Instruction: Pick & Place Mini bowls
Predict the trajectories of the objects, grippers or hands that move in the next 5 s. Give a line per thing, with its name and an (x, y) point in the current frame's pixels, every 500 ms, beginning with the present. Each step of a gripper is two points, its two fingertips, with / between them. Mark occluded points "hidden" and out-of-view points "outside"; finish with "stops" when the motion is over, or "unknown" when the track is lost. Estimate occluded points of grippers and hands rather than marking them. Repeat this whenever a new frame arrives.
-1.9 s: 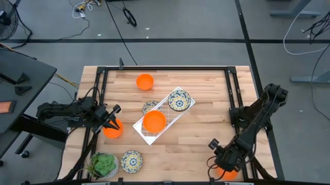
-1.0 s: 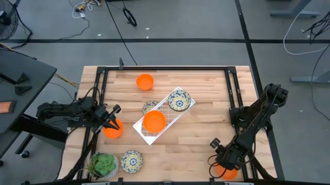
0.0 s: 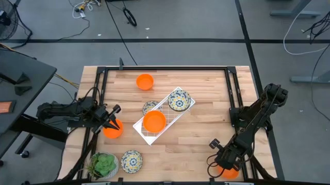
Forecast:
orange mini bowl: (227, 170) (224, 169) (210, 168) (185, 152) (161, 123) (154, 118) stops
robot's right gripper: (220, 160)/(220, 160) (218, 160)/(218, 159) (207, 158)/(207, 158) (186, 141)/(186, 141) (167, 115)/(167, 115) (162, 110)/(162, 110) (164, 111)/(164, 111) (163, 111)/(164, 111) (162, 111)/(163, 110) (158, 113)/(160, 111) (156, 117)/(157, 115)

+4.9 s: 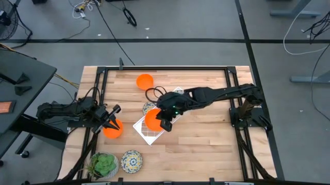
robot's right gripper: (156, 117)/(157, 115) (162, 116)/(162, 116) (180, 111)/(180, 111) (198, 99)/(198, 99) (212, 92)/(212, 92) (223, 86)/(223, 86) (228, 86)/(228, 86) (229, 88)/(229, 87) (227, 85)/(227, 84) (226, 82)/(226, 81) (226, 82)/(226, 80)

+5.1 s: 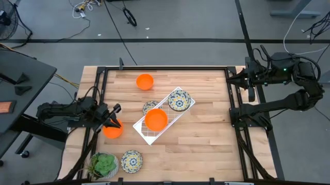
robot's left gripper: (121, 127)/(120, 128) (122, 118)/(122, 119) (116, 106)/(116, 106) (108, 93)/(108, 93) (106, 76)/(106, 76) (104, 73)/(104, 73) (113, 80)/(113, 80) (129, 79)/(129, 79) (136, 79)/(136, 80) (138, 78)/(136, 85) (140, 76)/(139, 83)

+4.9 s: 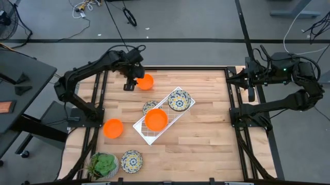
orange mini bowl: (145, 82) (145, 82) (145, 82) (145, 82) (145, 82) (145, 82) (144, 82) (142, 79) (141, 74) (143, 71) (150, 81)
robot's left gripper: (139, 77)/(138, 84) (142, 80)/(140, 86) (143, 83)/(141, 90) (142, 86)/(140, 92) (143, 85)/(141, 91) (143, 86)/(142, 90) (142, 89)/(142, 89) (140, 88)/(140, 88) (140, 81)/(140, 81) (142, 81)/(142, 81) (146, 91)/(146, 91)

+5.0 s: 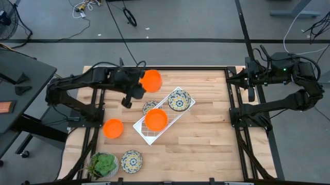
orange mini bowl: (150, 81) (152, 102) (154, 113) (156, 118) (155, 116) (156, 118) stops
robot's left gripper: (146, 91)/(146, 91) (144, 111)/(144, 111) (144, 122)/(144, 122) (147, 124)/(147, 124) (146, 122)/(146, 122) (146, 124)/(145, 125) (147, 123)/(144, 125) (144, 116)/(141, 119) (136, 101)/(133, 104) (136, 91)/(134, 95) (133, 85)/(135, 88)

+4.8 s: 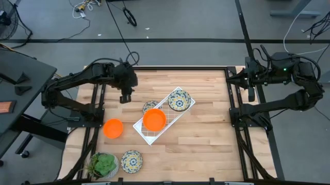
robot's left gripper: (135, 87)/(135, 91) (136, 88)/(138, 91) (140, 89)/(141, 92) (143, 96)/(144, 98) (142, 99)/(144, 101) (143, 99)/(147, 103) (145, 102)/(148, 107) (145, 103)/(147, 106) (146, 104)/(146, 104) (145, 104)/(145, 104) (145, 101)/(145, 101)

